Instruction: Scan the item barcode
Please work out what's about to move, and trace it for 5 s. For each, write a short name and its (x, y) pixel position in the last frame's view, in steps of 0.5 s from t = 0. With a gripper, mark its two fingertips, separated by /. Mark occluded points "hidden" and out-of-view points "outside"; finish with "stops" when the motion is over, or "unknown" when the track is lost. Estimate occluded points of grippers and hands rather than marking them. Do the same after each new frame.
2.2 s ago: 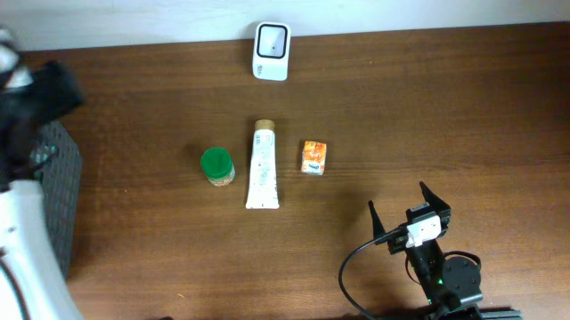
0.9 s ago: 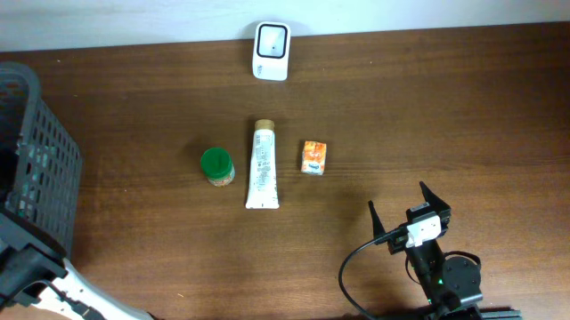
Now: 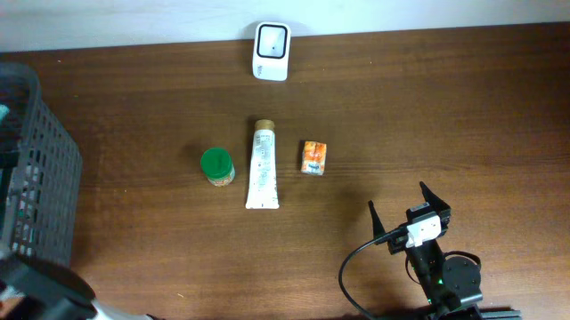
small teal wipes packet: (1, 113) (121, 97) (236, 106) (318, 144) (349, 164) (330, 160) (322, 158) stops
small orange packet: (313, 157) (313, 157) (313, 157) (313, 157) (313, 157) hidden hidden (289, 152) stops
robot's left gripper: outside (29, 90)/(29, 90) (239, 116)/(239, 116) (305, 146)/(305, 146) (344, 168)/(344, 168) (318, 163)/(318, 163) (303, 168)/(317, 168) (225, 93)/(253, 91) outside outside (0, 211)/(35, 199)

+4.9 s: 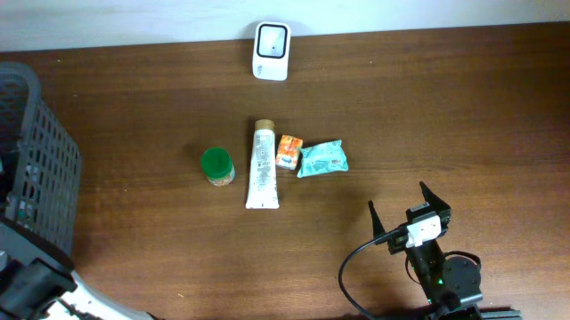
large green and white flat bag: (12, 213) (12, 213) hidden hidden (2, 194) (11, 198) (18, 201) (18, 201) (18, 201) (18, 201) (1, 188)
robot's left gripper: outside/(29, 194) outside/(34, 201) (13, 209)/(13, 209) outside outside outside outside outside/(22, 192) (18, 218)/(52, 205) (29, 216)/(29, 216) outside

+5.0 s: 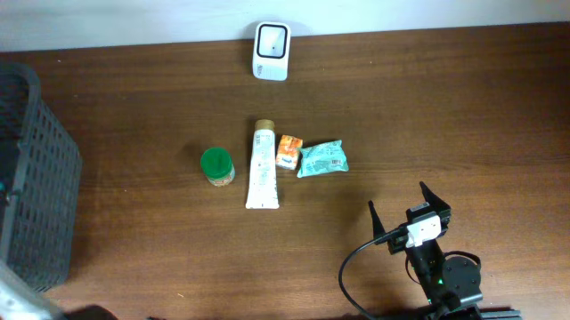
large green and white flat bag: (1, 188) (79, 167) (158, 145) (179, 149) (185, 160) (192, 171) (192, 175) (190, 177) stops
jar with green lid: (217, 166) (217, 166) (217, 166) (221, 167) (226, 167) (231, 168) (232, 164) (233, 159) (233, 154) stops
robot's left gripper: outside (109, 104)/(109, 104) (179, 155)/(179, 155) (179, 177)/(179, 177) (189, 187)/(189, 187) (208, 185)/(208, 185) (178, 190)/(214, 180) (176, 140)/(218, 133) (155, 141)/(197, 131) stops
robot's right gripper: (373, 203)/(417, 185) (373, 203)/(417, 185) (373, 203)/(417, 185) (373, 203)/(417, 185) (373, 203)/(417, 185) (373, 203)/(417, 185) (373, 203)/(417, 185) (373, 203)/(417, 185) (374, 202)/(418, 185) (371, 196)/(417, 169) (342, 153)/(379, 129)

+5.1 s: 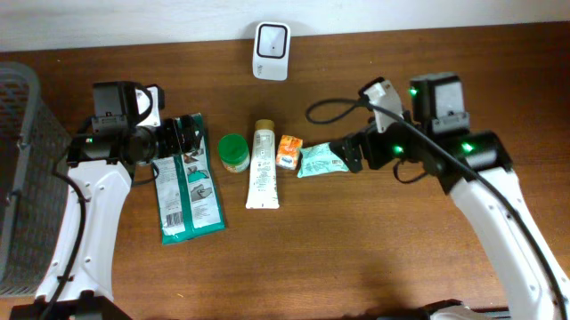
small teal wipes packet: (322, 158) (322, 159) (327, 161) (338, 162) (349, 163) (354, 164) (354, 164) (354, 164) (350, 162) (348, 154) (355, 132)
robot's right gripper: (333, 146)/(367, 125) (294, 120)/(305, 122) (295, 137)/(304, 141) (301, 168)/(310, 171) (339, 171)/(354, 174) (368, 136)/(396, 144) (369, 137)/(396, 145) (354, 155)/(373, 158) (351, 161)/(366, 164) (358, 160)/(358, 161) (370, 125)/(370, 125)

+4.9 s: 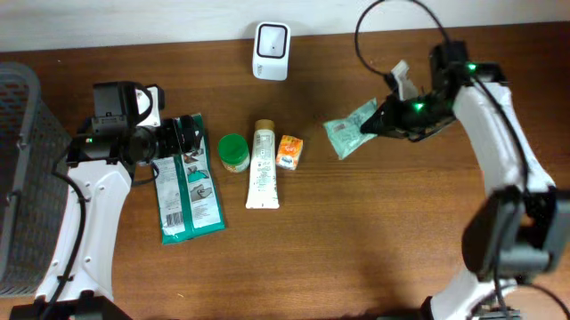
small teal wipes packet: (353, 129) (366, 142) (313, 70) (277, 23) (267, 13) (265, 9) (265, 8) hidden hidden hidden (437, 115)
robot's right gripper: (365, 129)/(365, 129) (381, 142)/(381, 142) (314, 88)/(314, 88) (289, 9)/(289, 9) (281, 16)/(281, 16) (273, 11)/(273, 11) (276, 2)/(276, 2) (272, 18)/(272, 18) (282, 28)/(282, 28) (391, 60)/(391, 60) (449, 113)/(449, 114)

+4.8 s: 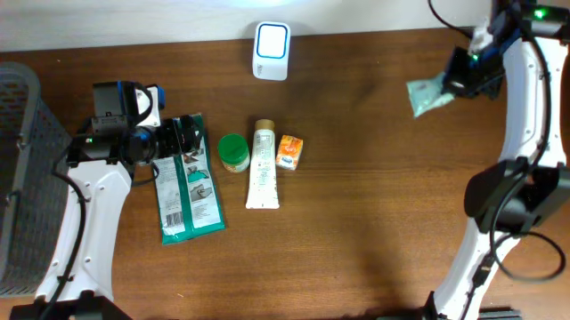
small teal wipes packet: (432, 93) (442, 131) (446, 140) stops
small orange packet: (289, 152) (289, 152) (289, 152) (289, 152) (289, 152) (292, 154) (301, 156) (305, 155) (305, 145) (307, 130) (308, 117)
robot's right gripper: (445, 92)/(446, 93) (450, 129)/(451, 129) (437, 109)/(460, 120) (327, 101)/(344, 104) (279, 140)/(279, 140) (272, 150)/(273, 150) (291, 150)/(293, 151) (311, 154)/(323, 156) (309, 162)/(317, 163) (311, 166)/(311, 166) (328, 121)/(328, 121)

